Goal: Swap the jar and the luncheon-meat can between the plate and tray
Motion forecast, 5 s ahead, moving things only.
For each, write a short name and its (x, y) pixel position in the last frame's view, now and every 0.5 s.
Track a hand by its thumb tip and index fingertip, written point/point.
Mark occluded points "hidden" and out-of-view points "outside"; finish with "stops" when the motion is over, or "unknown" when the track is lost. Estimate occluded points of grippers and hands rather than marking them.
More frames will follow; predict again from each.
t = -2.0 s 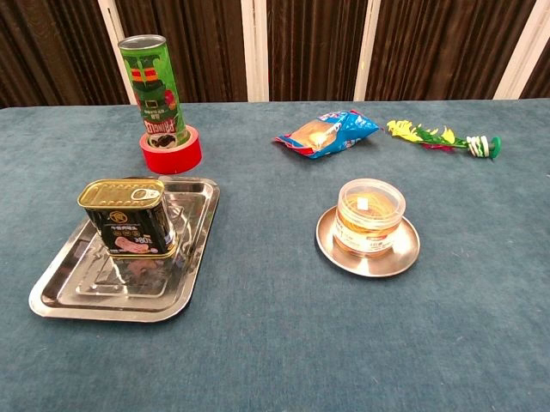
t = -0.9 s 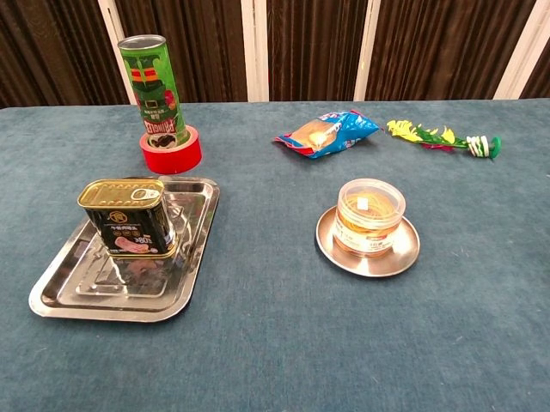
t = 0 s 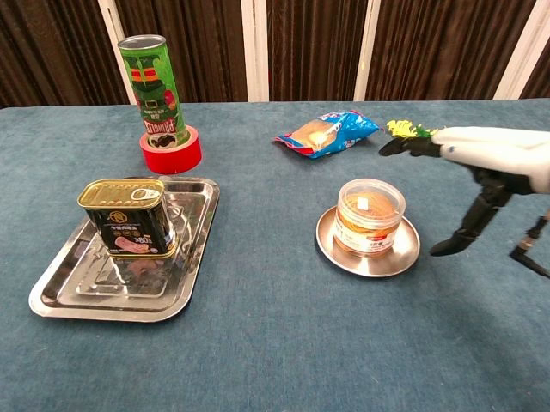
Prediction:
clear plastic jar with orange contents: (369, 218) (369, 218) (363, 226) (303, 173) (275, 190) (278, 194) stops
black and gold luncheon-meat can: (130, 218) (130, 218) (130, 218) (130, 218) (130, 218) (130, 218) (130, 218) (130, 218) (130, 217) (134, 209) (167, 187)
left robot hand: outside outside outside outside outside outside outside (26, 219)/(71, 130) (104, 241)/(138, 165) (124, 222)/(143, 167) (158, 199)/(179, 144)
right robot hand: (432, 251)/(381, 153) (399, 251)/(355, 168) (377, 246)/(351, 188) (317, 193)/(295, 131) (288, 208)/(266, 153) (357, 199)/(327, 109) (525, 234)/(482, 118) outside outside outside outside

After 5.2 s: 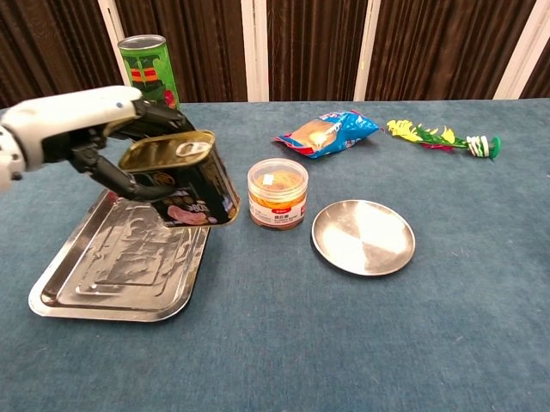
clear plastic jar with orange contents: (278, 194) (278, 194) (278, 194) (278, 194) (278, 194) (278, 194) (274, 185) (253, 147) (176, 150) (122, 191) (120, 216)
black and gold luncheon-meat can: (181, 179) (268, 229) (277, 251) stops
left robot hand: (172, 191)/(194, 133) (264, 241)/(286, 185) (246, 278)/(281, 207) (255, 210)/(292, 126) (257, 170)/(272, 98) (271, 203)/(284, 139) (283, 197)/(291, 148) (269, 155)/(276, 111) (192, 159)/(204, 114) (125, 192)/(146, 132) (100, 202)/(129, 110)

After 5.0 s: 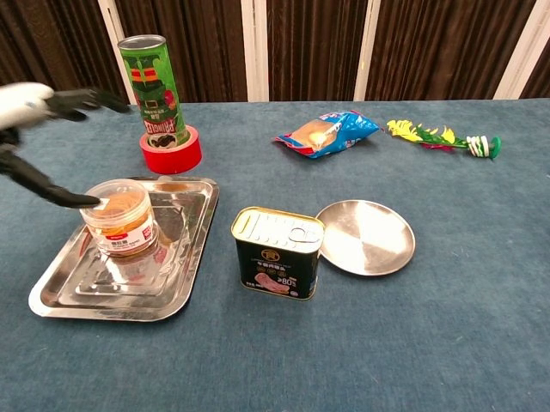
black and gold luncheon-meat can: (278, 252) (278, 252) (278, 252) (278, 252) (278, 252) (275, 248) (280, 232) (312, 206) (354, 200) (367, 215) (370, 220)
right robot hand: outside (498, 274)/(444, 137) (345, 278)/(306, 159) (291, 274)/(272, 176) (284, 273)/(274, 197) (277, 267)/(278, 206) (280, 245)/(291, 190) (311, 217)/(323, 164) (354, 210)/(365, 160) (369, 224)/(370, 174) (416, 219)/(408, 147)

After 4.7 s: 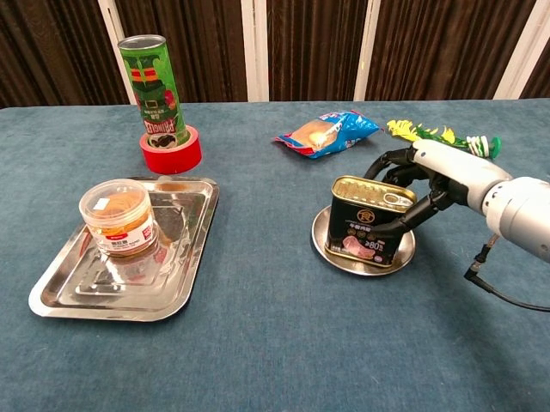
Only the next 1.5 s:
right robot hand: (372, 230)/(366, 179) (445, 211)/(435, 126) (547, 197)/(548, 96) outside

